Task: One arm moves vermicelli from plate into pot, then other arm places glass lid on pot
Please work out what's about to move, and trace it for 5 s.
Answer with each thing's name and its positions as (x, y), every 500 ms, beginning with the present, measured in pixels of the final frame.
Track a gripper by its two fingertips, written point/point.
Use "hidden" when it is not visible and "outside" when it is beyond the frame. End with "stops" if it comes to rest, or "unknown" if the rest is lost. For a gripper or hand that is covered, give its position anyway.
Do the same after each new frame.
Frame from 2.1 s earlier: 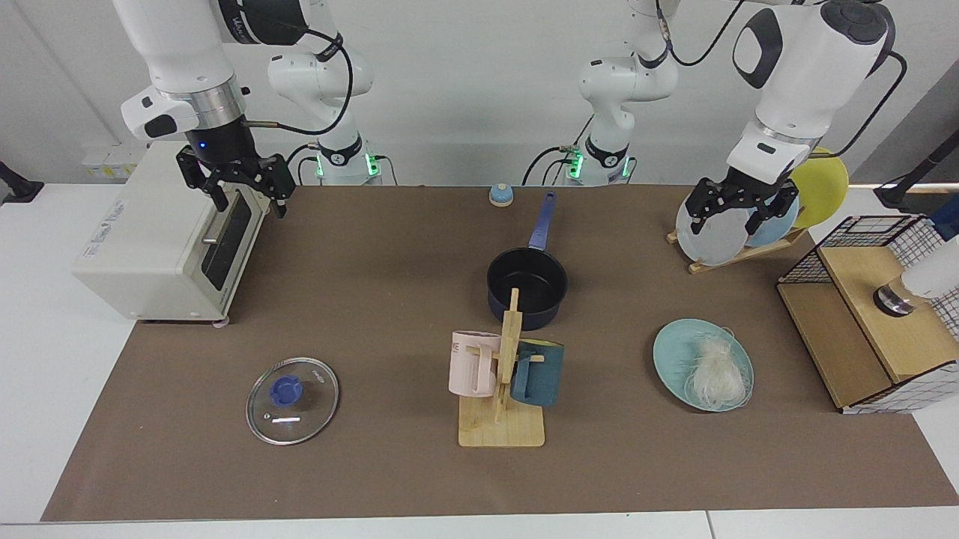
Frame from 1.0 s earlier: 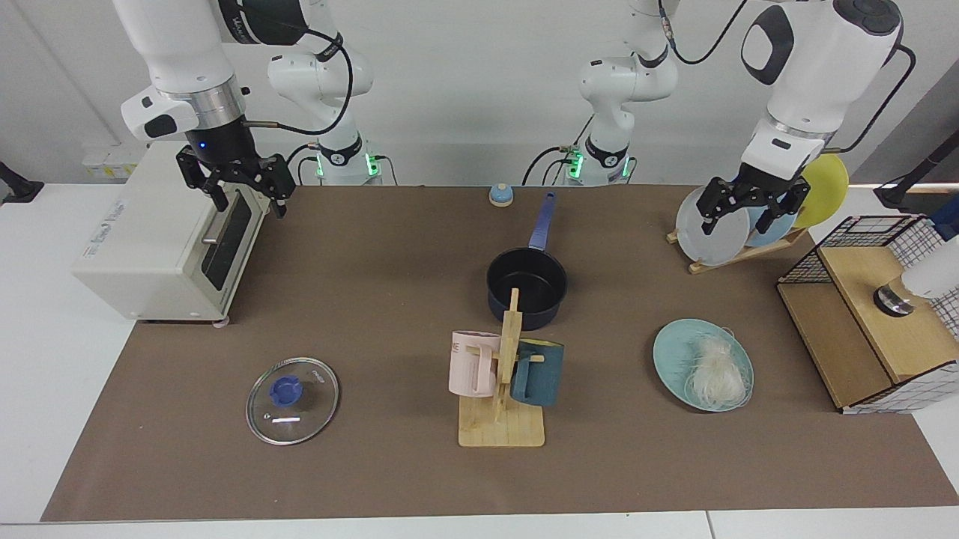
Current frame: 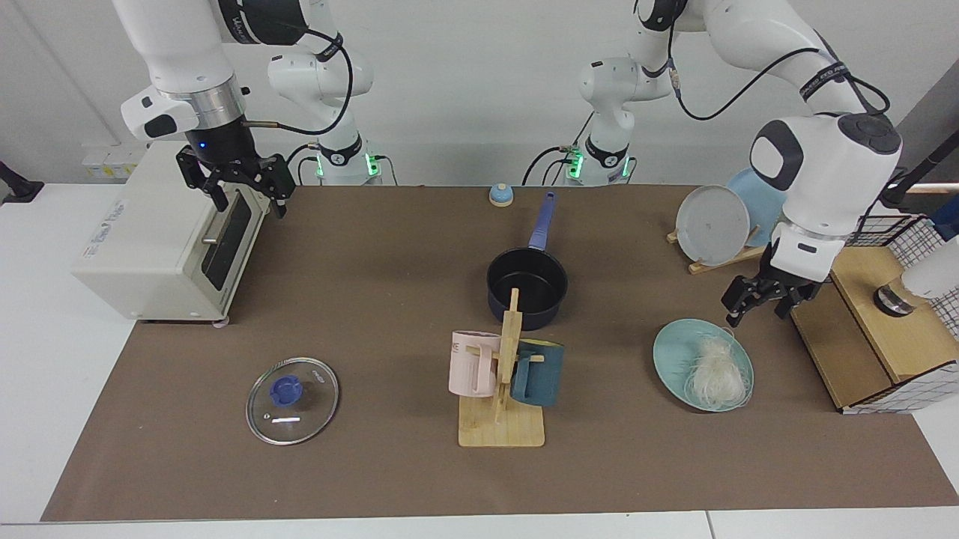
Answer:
white vermicelli bundle: (716, 373) (716, 373) (716, 373) (716, 373) (716, 373) (724, 379) (727, 375) (737, 353) (688, 309) (604, 288) (552, 273)
robot's left gripper: (733, 322)/(777, 314) (715, 361)/(755, 353) (693, 370)/(732, 362) (692, 370)/(732, 363) (693, 374)/(732, 367) (699, 384)/(723, 380) (706, 382)/(719, 380) (723, 362)/(737, 359) (670, 310)/(685, 306) (589, 289)/(603, 284) (535, 275)/(550, 272)

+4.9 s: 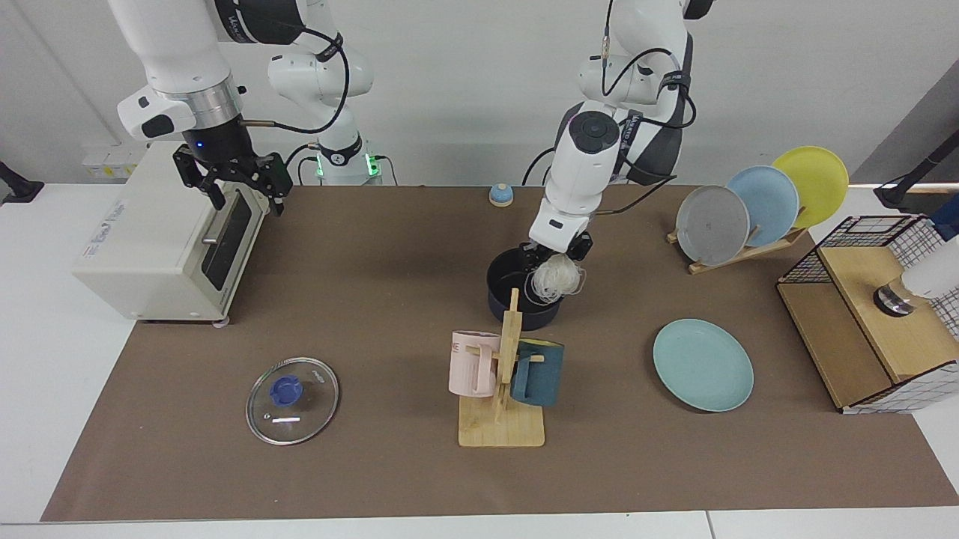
white vermicelli bundle: (554, 273) (537, 277) (530, 281) stops
robot's left gripper: (541, 275)/(556, 272) (519, 282)/(533, 281) (518, 289)/(531, 288) (513, 287)/(551, 285) (563, 292)/(606, 291) (638, 301)/(683, 304) (664, 293)/(710, 294) (679, 286)/(726, 285) (705, 256)/(755, 254) (702, 253)/(751, 250) (690, 252)/(739, 250)
robot's right gripper: (224, 207)/(277, 213) (224, 208)/(277, 213) (223, 208)/(277, 213) (221, 212)/(275, 218) (221, 260)/(277, 265) (228, 330)/(282, 334) (245, 380)/(296, 382) (261, 388)/(309, 390) (261, 389)/(308, 389) (261, 390)/(303, 390) (268, 391)/(300, 391)

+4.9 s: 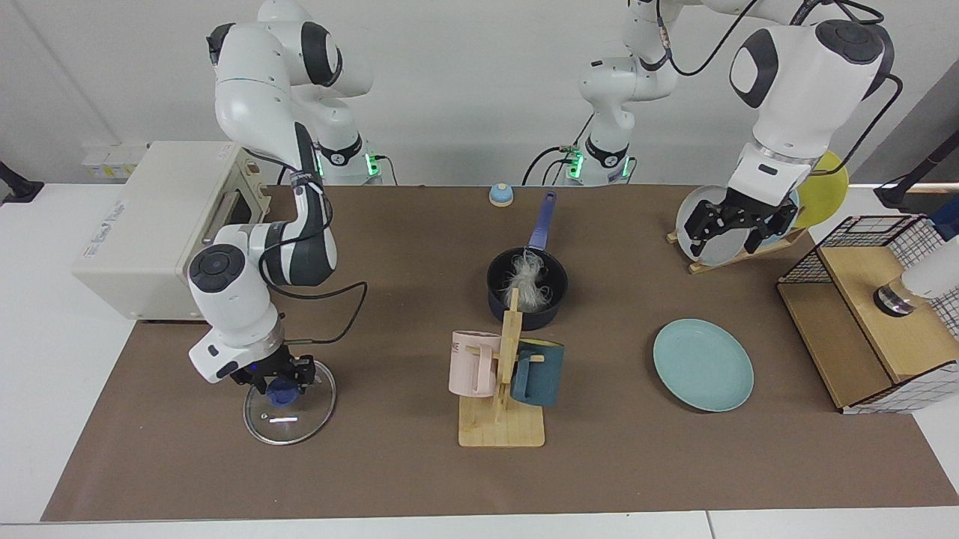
glass lid with blue knob: (289, 400) (289, 401) (283, 380) (300, 339) (345, 297) (428, 260) (482, 252) (511, 268) (529, 279) stops
robot's left gripper: (698, 253)/(747, 250) (680, 249)/(730, 248) stops
robot's right gripper: (266, 391)/(302, 391) (269, 391)/(301, 391) (261, 370)/(296, 370) (269, 306)/(306, 306) (312, 286)/(348, 289) (410, 236)/(444, 241) (473, 234)/(504, 238) (514, 255)/(543, 258) (515, 266)/(545, 269) stops

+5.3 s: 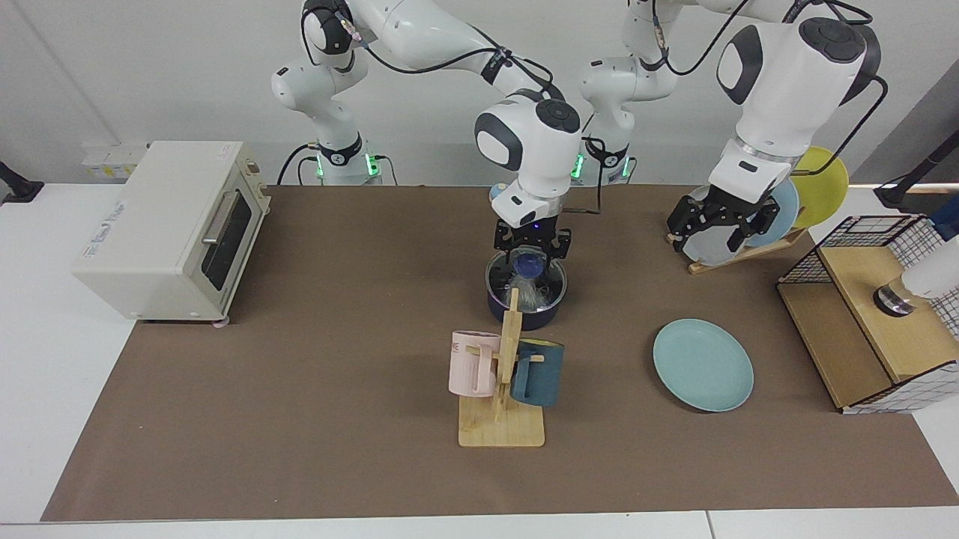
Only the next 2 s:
robot's right gripper: (509, 262)/(545, 267) (485, 253)/(530, 262) (353, 243)/(405, 254) (245, 249)/(298, 259) (250, 219)/(301, 227)

